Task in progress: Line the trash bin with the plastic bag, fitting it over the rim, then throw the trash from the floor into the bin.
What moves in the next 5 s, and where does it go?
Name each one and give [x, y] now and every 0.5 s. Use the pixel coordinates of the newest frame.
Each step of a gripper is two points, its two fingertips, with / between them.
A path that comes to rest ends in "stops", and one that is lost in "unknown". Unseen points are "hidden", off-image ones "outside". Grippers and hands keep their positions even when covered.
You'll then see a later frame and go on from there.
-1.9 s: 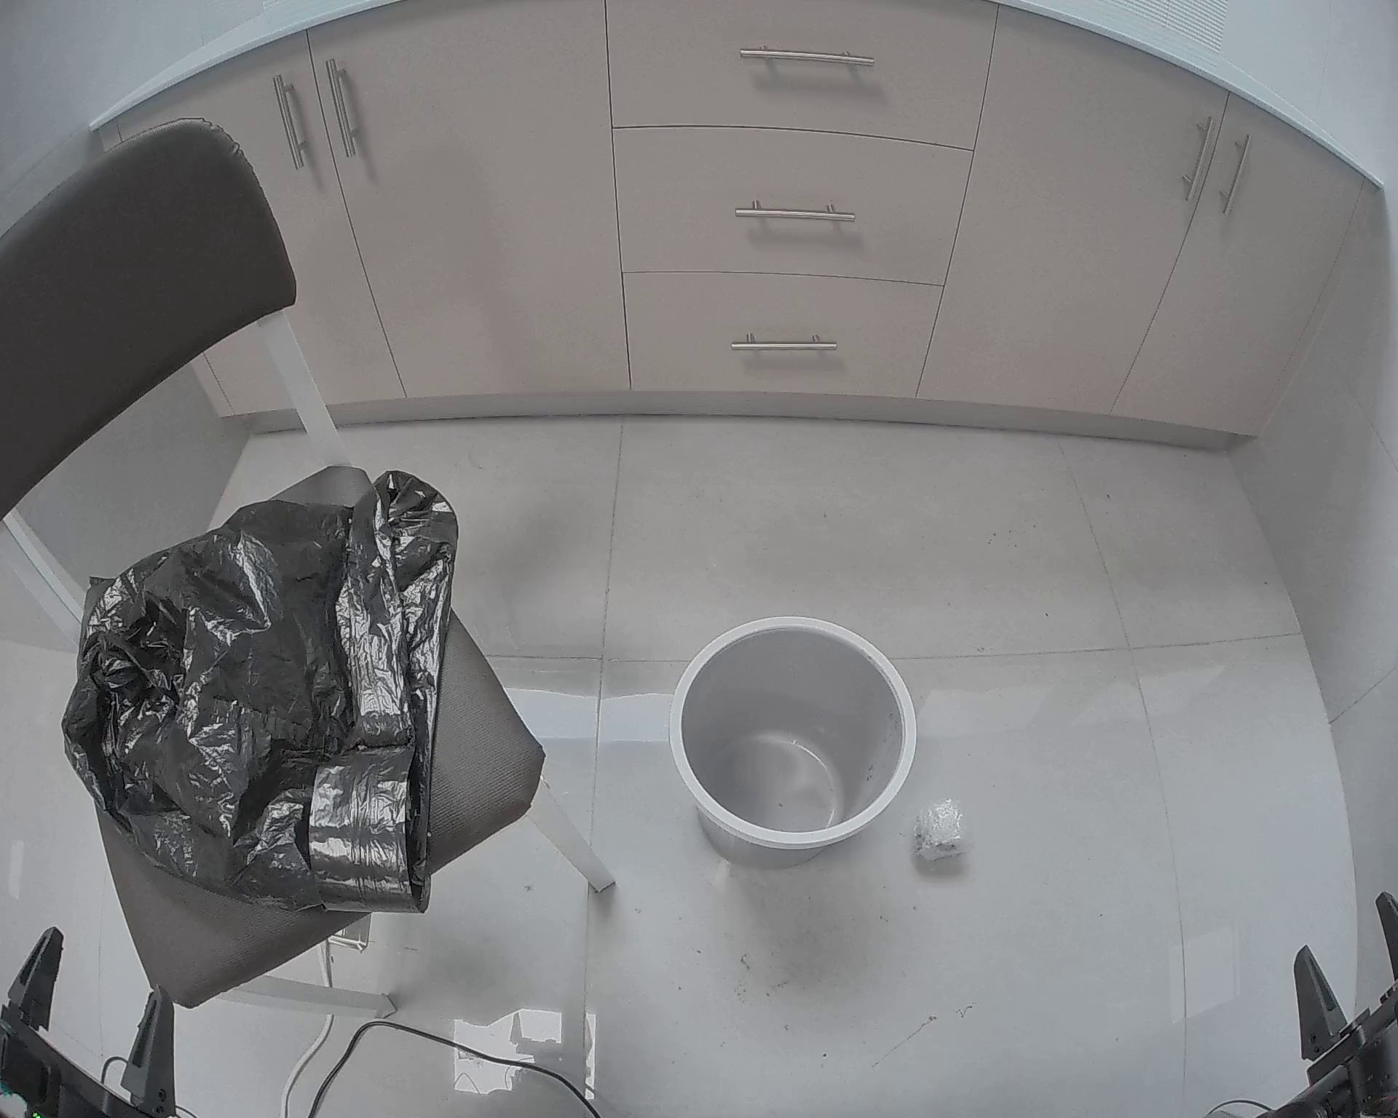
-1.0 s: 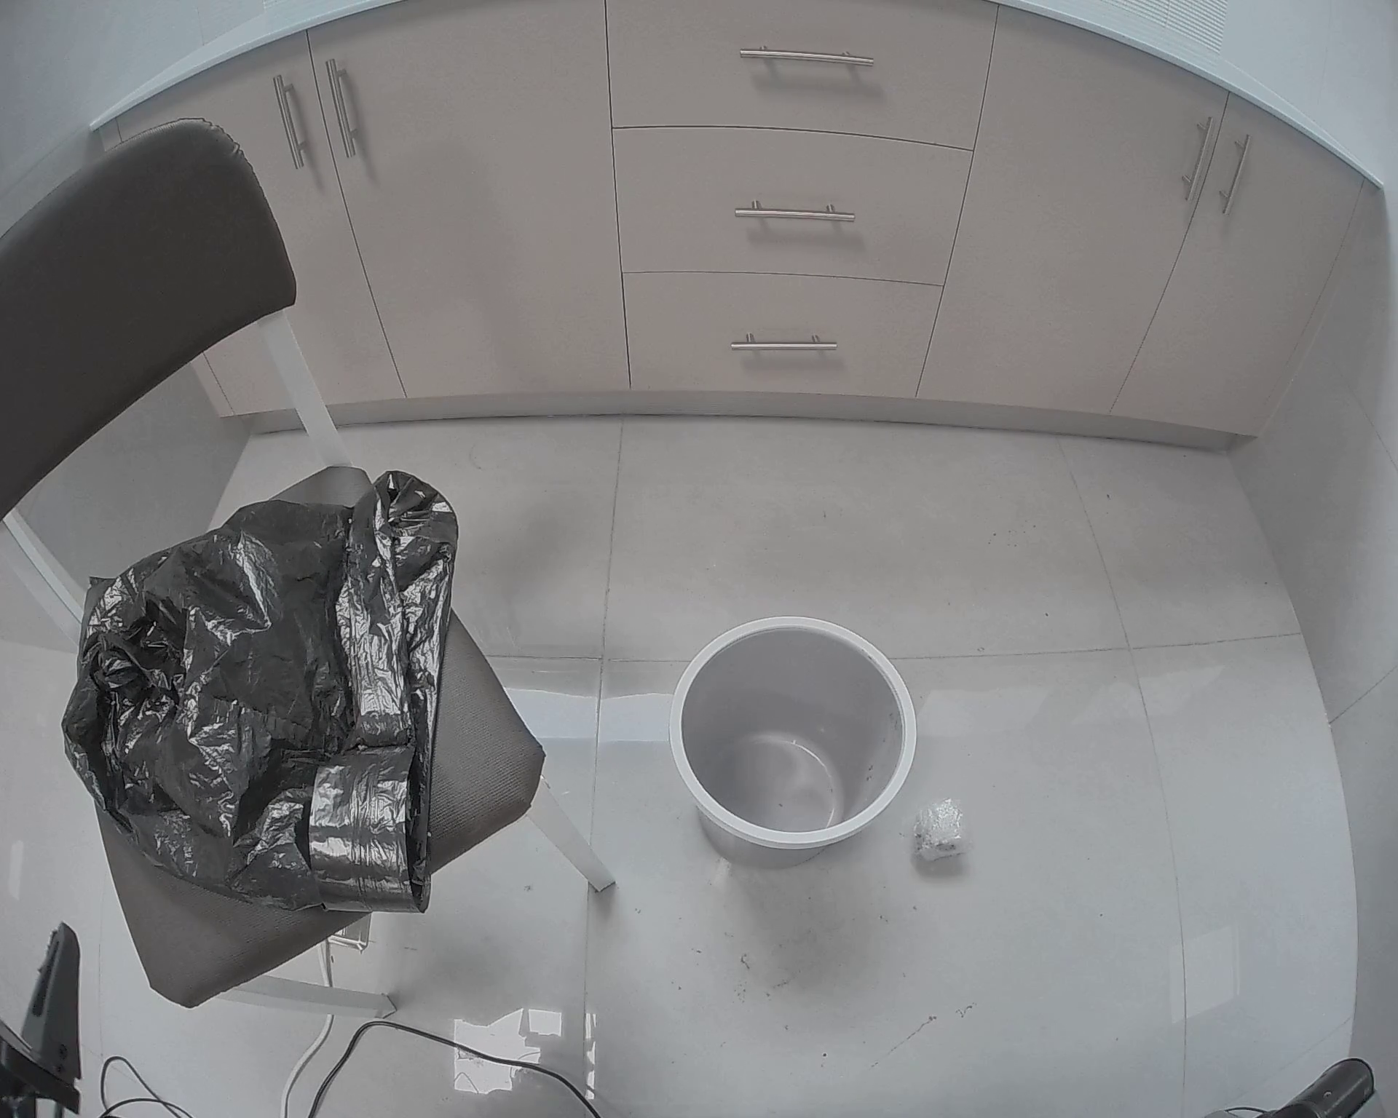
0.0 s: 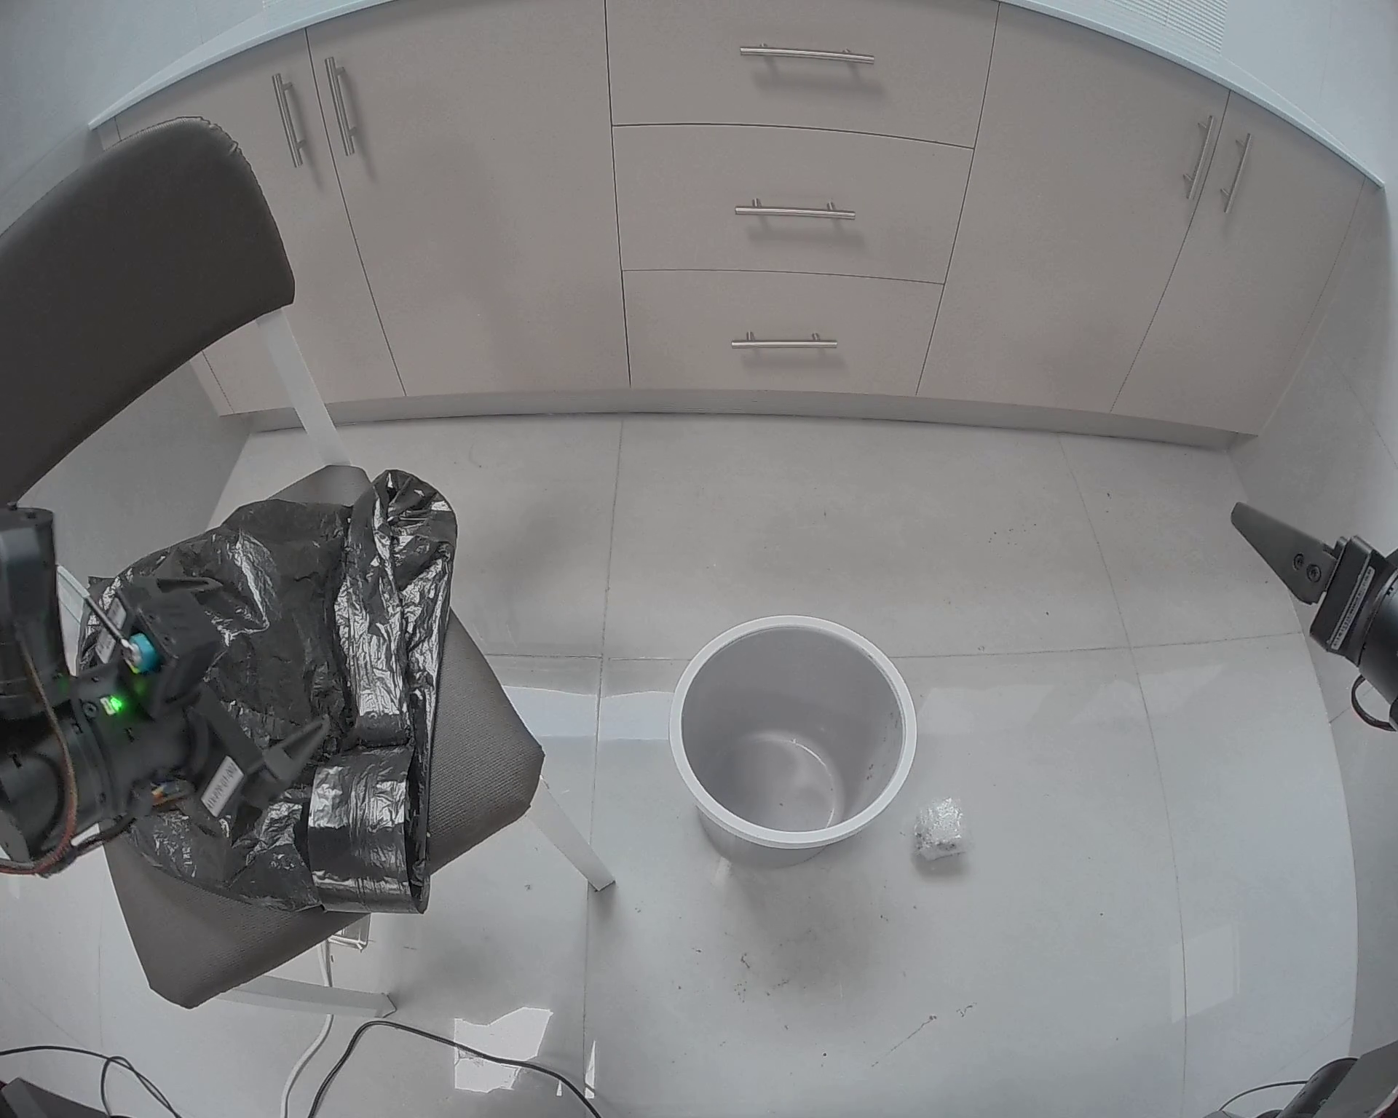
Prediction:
robot's left gripper: [222, 603]/[323, 729] [284, 653]/[383, 793] [293, 709]/[394, 850] [326, 714]/[431, 853] [295, 694]/[406, 821] [321, 714]/[428, 842] [300, 710]/[412, 829] [277, 716]/[386, 831] [272, 718]/[375, 825] [322, 768]/[327, 772] [324, 780]/[329, 785]
robot's right gripper: [1241, 513]/[1311, 550] [1219, 534]/[1293, 566] [1213, 547]/[1288, 578] [1195, 568]/[1273, 595] [1191, 573]/[1270, 600] [1184, 585]/[1264, 609] [1180, 590]/[1261, 613] [1180, 591]/[1260, 614] [1179, 591]/[1260, 614] [1184, 598]/[1264, 620] [1184, 609]/[1260, 628]

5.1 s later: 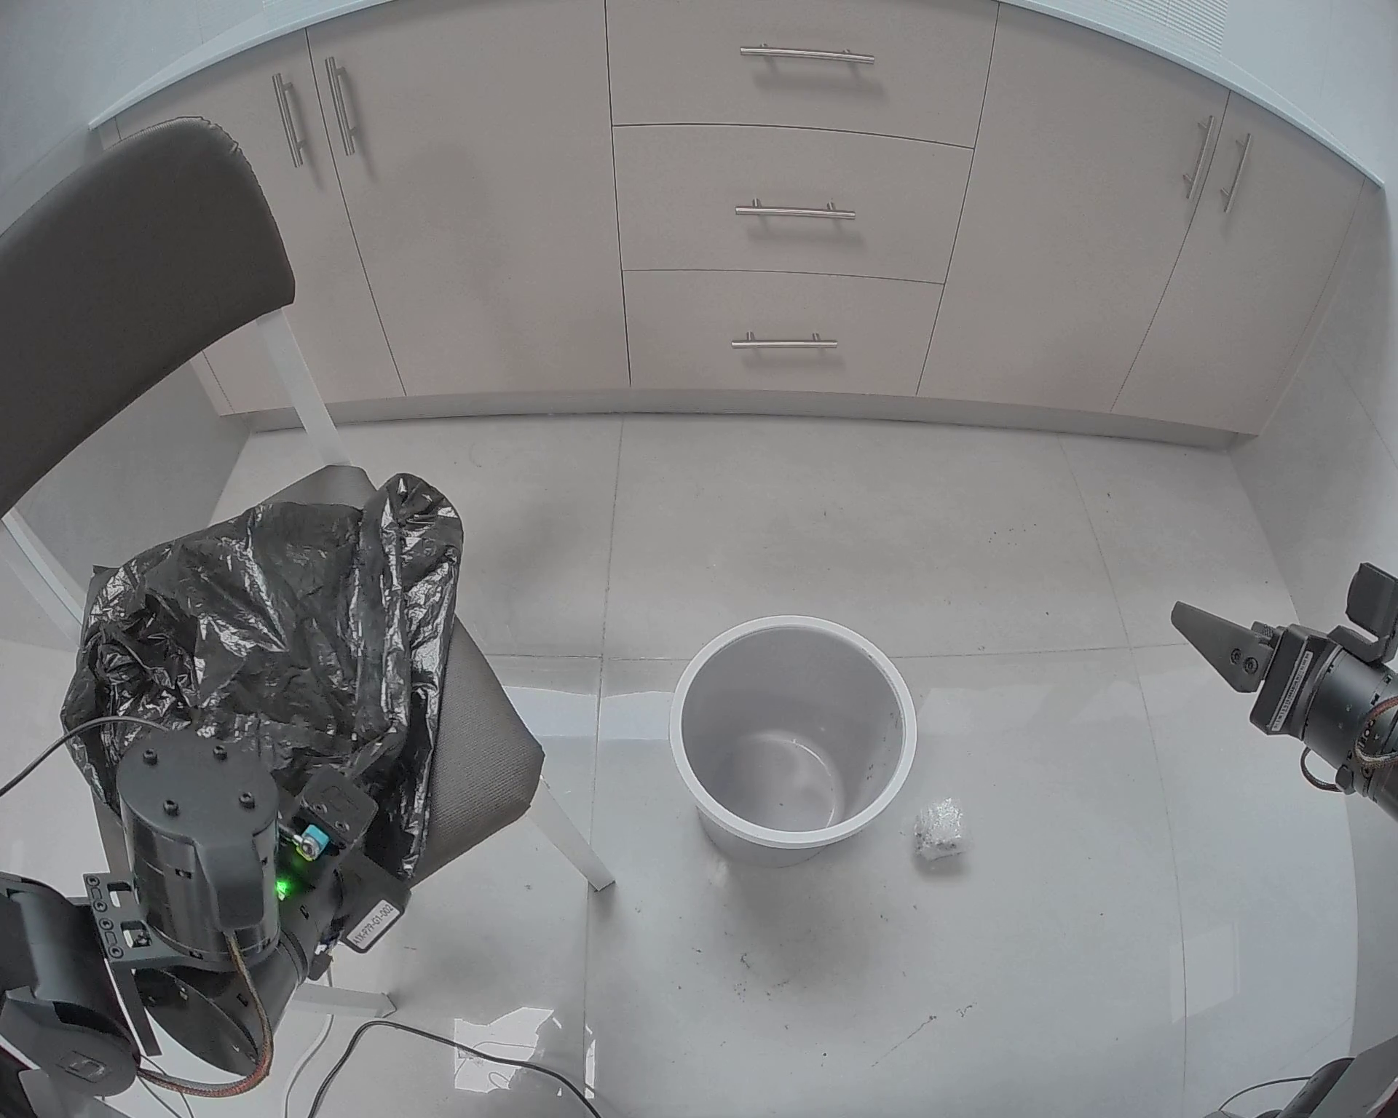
black plastic bag: [271, 697] [393, 710] [419, 611] [485, 594] [527, 623] [535, 627] [512, 636] [500, 635] [498, 638] [526, 618] [616, 611]
robot's left gripper: [348, 784]/[354, 788] [483, 719]/[489, 722] [446, 418]/[451, 415] [527, 313]/[531, 307] [585, 238]/[589, 231] [599, 260]/[604, 253] [589, 259]/[593, 252] [584, 260]/[588, 253] [581, 256]/[585, 248] [576, 263]/[580, 256] [600, 341]/[605, 337]
robot's right gripper: [1183, 611]/[1258, 629] [1143, 542]/[1222, 566] [1015, 541]/[1106, 561] [920, 535]/[1016, 559] [868, 547]/[967, 565] [821, 540]/[916, 565] [752, 610]/[850, 629] [713, 620]/[792, 670] [699, 635]/[776, 690] [762, 642]/[766, 645] [841, 543]/[844, 547]

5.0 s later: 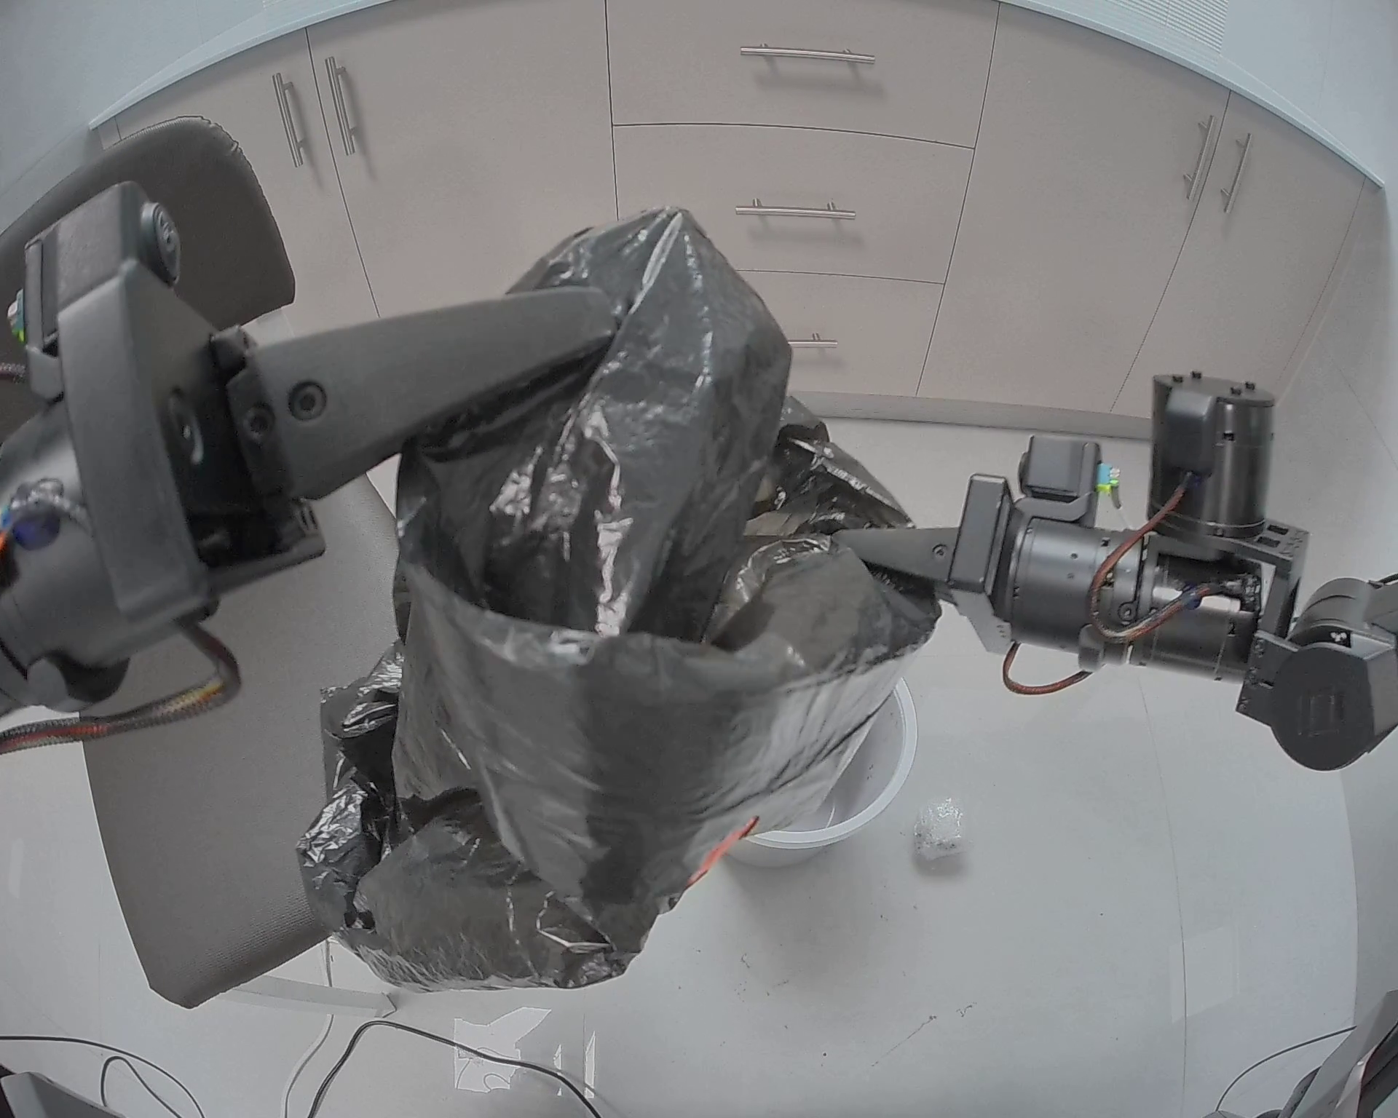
black plastic bag: [616, 611] [741, 590] [789, 539] [806, 572] [793, 572] [782, 563] [741, 603] [716, 607] [799, 598] [873, 613] [889, 630]
robot's left gripper: [600, 341]/[605, 337] [643, 419]/[651, 418] [650, 398]/[657, 398] [680, 454]/[688, 454] [683, 471]/[690, 471] [677, 462]/[684, 461] [670, 475]/[677, 474] [668, 483]/[675, 482] [752, 499]/[759, 498] [827, 537]/[834, 537] [819, 573]/[826, 573]
robot's right gripper: [841, 543]/[844, 547] [956, 451]/[960, 454] [964, 451]/[969, 453] [955, 457]/[960, 458] [913, 464]/[918, 465] [864, 433]/[869, 434] [819, 473]/[825, 474] [816, 486]/[822, 487] [913, 512]/[918, 512] [1001, 523]/[1006, 524] [1011, 535]/[1016, 536]

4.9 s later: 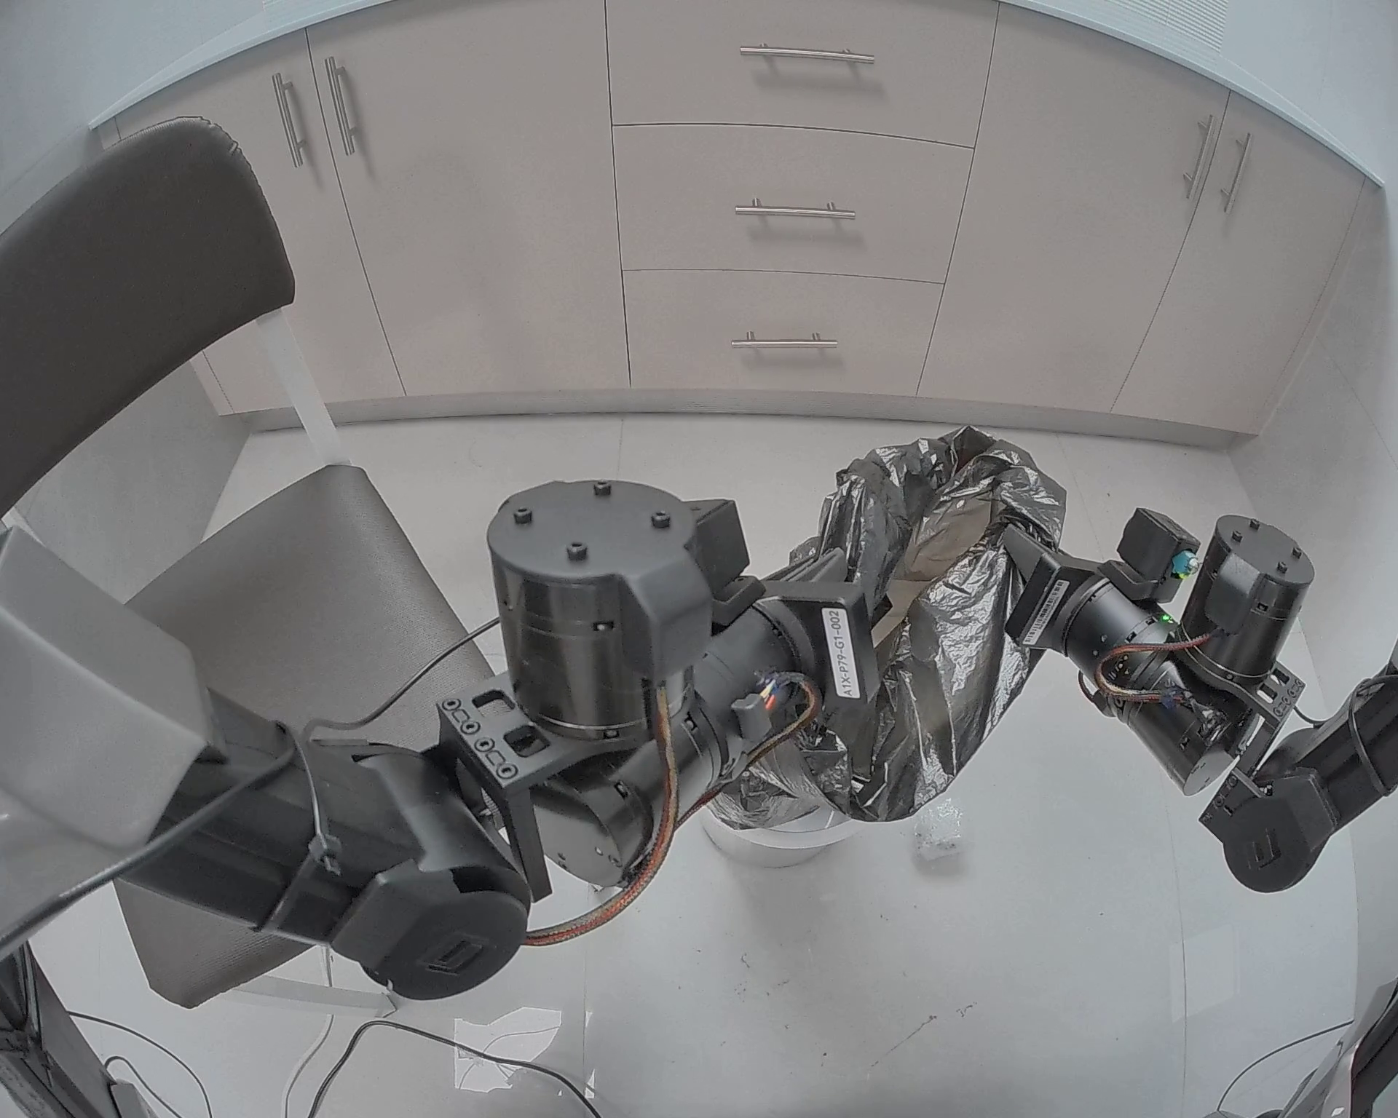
black plastic bag: [898, 629] [856, 633] [821, 659] [815, 678] [810, 697] [815, 705] [821, 721] [819, 728] [815, 725] [797, 732] [795, 730]
robot's left gripper: [828, 571]/[835, 571] [774, 579]/[781, 579] [736, 608]/[742, 607] [735, 643]/[740, 643] [732, 679]/[737, 679] [718, 702]/[723, 702] [708, 729]/[713, 728] [699, 735]/[704, 734] [686, 723]/[691, 723] [683, 721]/[688, 721] [678, 713]/[683, 712]
robot's right gripper: [1015, 534]/[1020, 535] [976, 532]/[981, 533] [925, 574]/[929, 575] [914, 600]/[918, 601] [908, 635]/[912, 635] [926, 654]/[930, 654] [944, 695]/[948, 695] [948, 738]/[952, 738] [950, 745]/[955, 745] [911, 739]/[999, 742] [892, 693]/[985, 687]

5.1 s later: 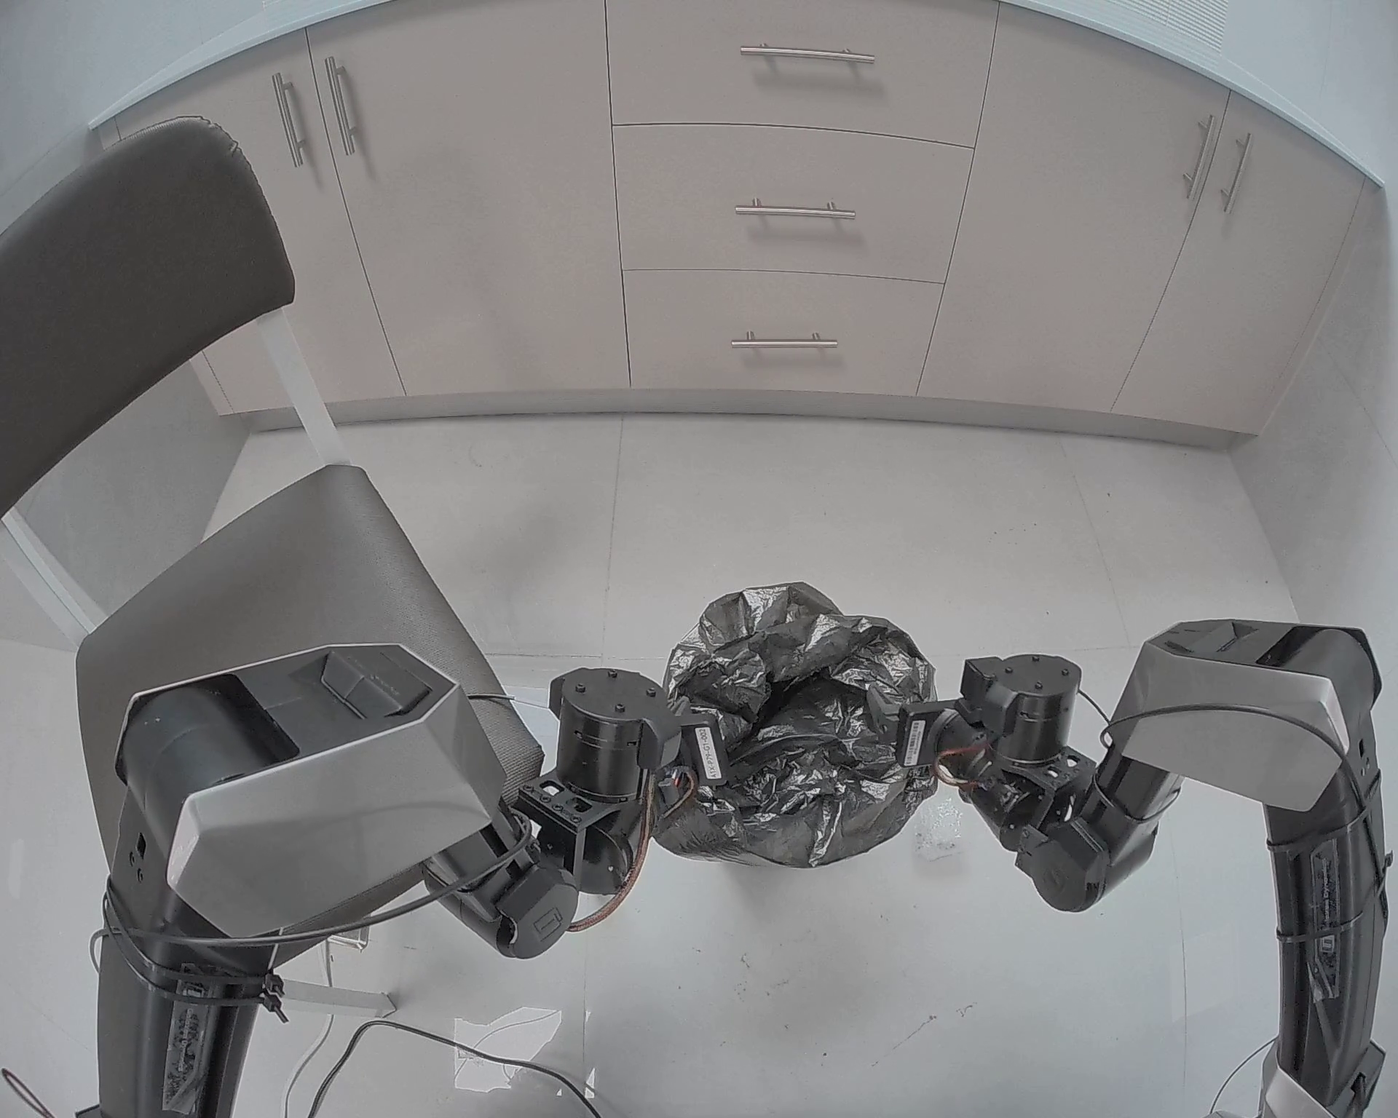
robot's right gripper: [879, 687]/[972, 679] [849, 671]/[947, 660] [855, 704]/[947, 694] [856, 740]/[946, 725] [856, 736]/[944, 717] [851, 713]/[938, 693] [852, 737]/[939, 713] [852, 768]/[936, 736] [854, 783]/[937, 748] [857, 808]/[940, 770] [856, 832]/[939, 792]

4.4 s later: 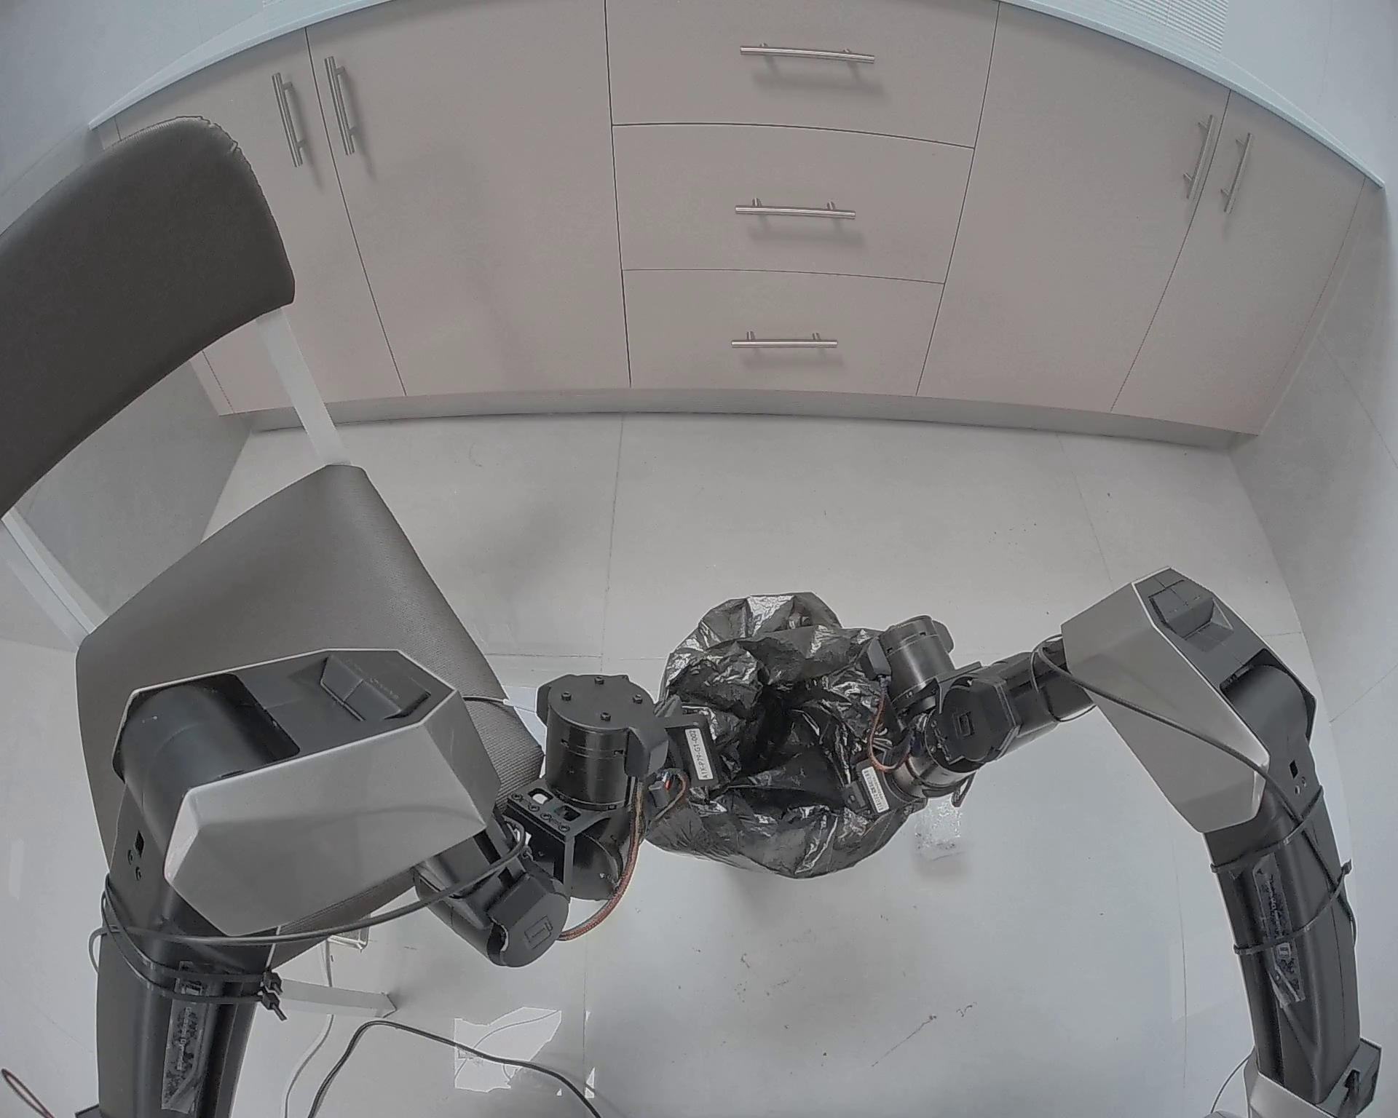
black plastic bag: [786, 738] [789, 753] [791, 769] [793, 784] [796, 791] [799, 798] [806, 799] [813, 799] stops
white trash bin: [793, 747] [794, 761] [796, 776] [797, 790] [800, 798] [803, 806] stops
robot's left gripper: [669, 710]/[673, 709] [669, 711]/[673, 711] [668, 713]/[673, 712] [668, 714]/[673, 713] [670, 717]/[675, 717] [684, 730]/[689, 729] [699, 733]/[704, 733] [707, 711]/[712, 711] [707, 708]/[712, 708] [711, 721]/[717, 720] [718, 731]/[723, 731]
robot's right gripper: [859, 802]/[941, 765] [856, 828]/[939, 789] [856, 843]/[939, 802] [855, 882]/[937, 835] [851, 904]/[933, 854] [852, 868]/[941, 827] [872, 875]/[967, 832] [840, 764]/[939, 731] [838, 708]/[932, 679] stops

